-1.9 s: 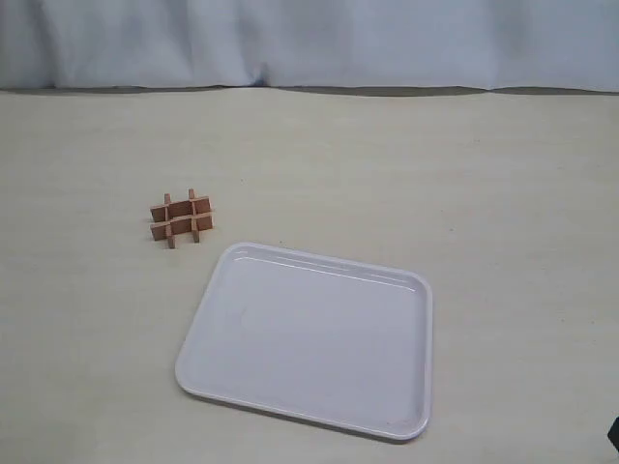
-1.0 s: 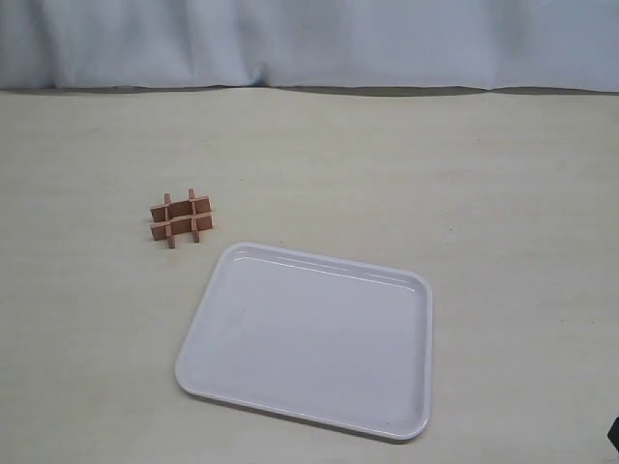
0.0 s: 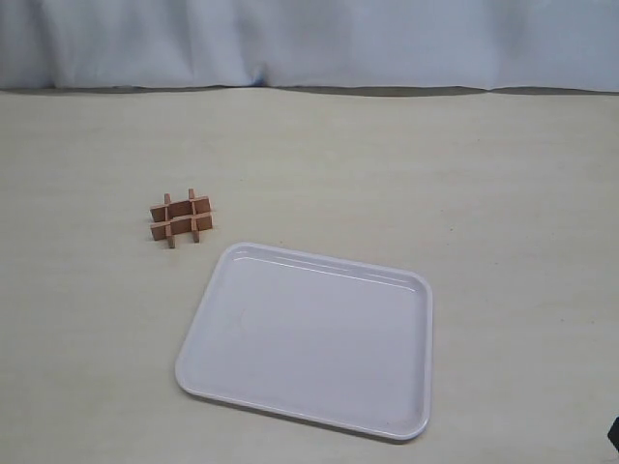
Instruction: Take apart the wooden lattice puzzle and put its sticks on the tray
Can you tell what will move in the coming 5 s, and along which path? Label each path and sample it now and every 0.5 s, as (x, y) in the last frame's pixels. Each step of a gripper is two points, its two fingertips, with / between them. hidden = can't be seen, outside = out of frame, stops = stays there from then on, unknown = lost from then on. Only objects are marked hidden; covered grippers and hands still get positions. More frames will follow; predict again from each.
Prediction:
notched wooden stick: (182, 226) (182, 226) (182, 226) (182, 226) (182, 226) (182, 226) (182, 226) (182, 225) (184, 223) (185, 184) (293, 231)
robot's left gripper: outside (4, 137)/(4, 137) (123, 222)/(123, 222) (134, 187)/(153, 217) (137, 221)/(157, 259) (127, 221)/(142, 253) (145, 211)/(154, 244) (153, 233)/(156, 241) (156, 239)/(157, 243) (153, 200)/(155, 203) (260, 264)/(261, 268)

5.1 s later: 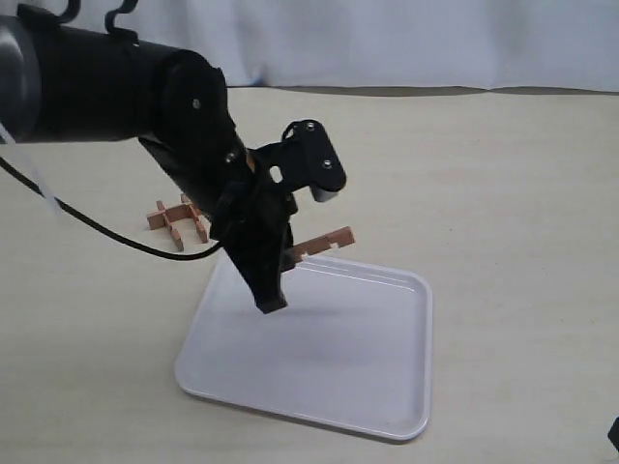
notched wooden stick: (320, 245) (369, 265) (364, 279) (359, 294) (353, 308) stops
notched wooden stick: (177, 214) (177, 214) (177, 214) (177, 214) (177, 214) (177, 214) (177, 214) (176, 213) (173, 209) (190, 199) (268, 240)
robot's left gripper: (288, 262)/(289, 267) (339, 281)/(340, 285) (327, 283)/(330, 306) (319, 231)/(323, 285) (152, 129)/(179, 168) (110, 191)/(137, 220) (129, 209)/(152, 239) (144, 221)/(155, 239) (145, 233)/(147, 236) (138, 210)/(140, 212) (252, 268)/(253, 272)

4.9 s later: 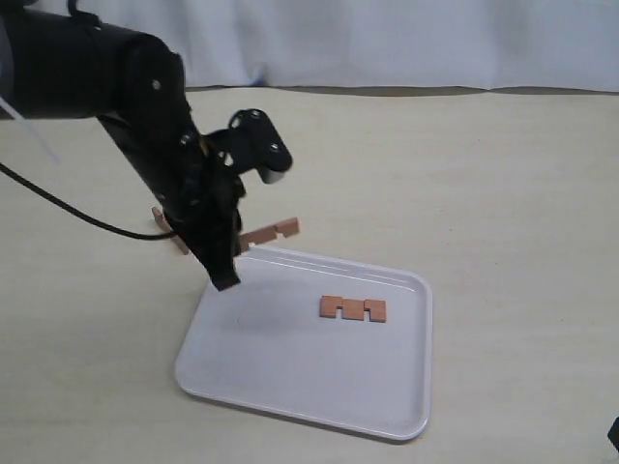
notched wooden stick: (266, 235) (277, 263) (282, 284) (277, 295) (271, 306) stops
notched wooden stick: (170, 230) (170, 230) (170, 230) (170, 230) (170, 230) (170, 230) (161, 241) (159, 244) stops
robot's left gripper: (228, 250)/(230, 254) (262, 288)/(264, 291) (245, 307)/(248, 312) (222, 279)/(251, 313) (175, 242)/(214, 260) (137, 217)/(181, 221) (150, 219)/(191, 220) (127, 213)/(180, 236) (133, 220)/(171, 254) (137, 226)/(172, 261) (136, 210)/(180, 256)

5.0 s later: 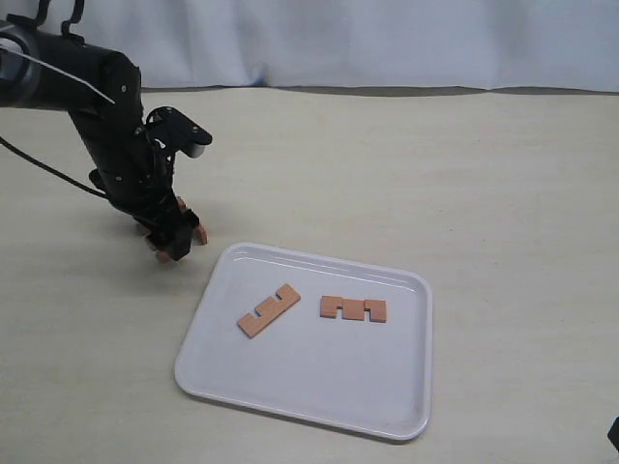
notched wooden stick: (155, 242) hidden (147, 240) (148, 227) (205, 233) (251, 282) (298, 331) (316, 350) stops
notched wooden stick: (192, 220) (192, 220) (192, 220) (192, 220) hidden hidden (192, 220) (192, 220) (192, 220) (192, 217) (197, 195)
robot's left gripper: (136, 210)/(180, 256) (141, 219)/(180, 266) (154, 240)/(166, 254) (162, 227)/(175, 240) (227, 235)/(239, 251) (331, 329)/(341, 355) (328, 337)/(346, 374) (283, 230)/(313, 277) (174, 172)/(225, 181) (176, 227)/(222, 229) (198, 234)/(202, 234)

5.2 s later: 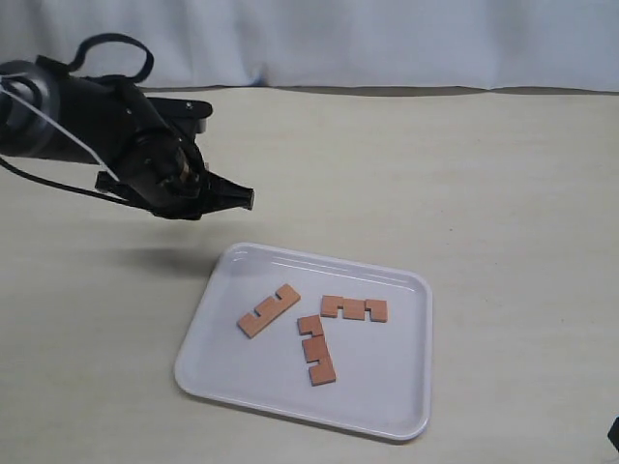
notched wooden stick: (199, 186) (306, 243) (380, 319) (398, 356) (393, 359) stops
robot's left gripper: (193, 212)/(197, 212) (265, 247)/(269, 250) (390, 374)/(394, 379) (375, 360)/(382, 366) (353, 334)/(394, 374) (278, 280)/(278, 281) outside outside outside outside outside

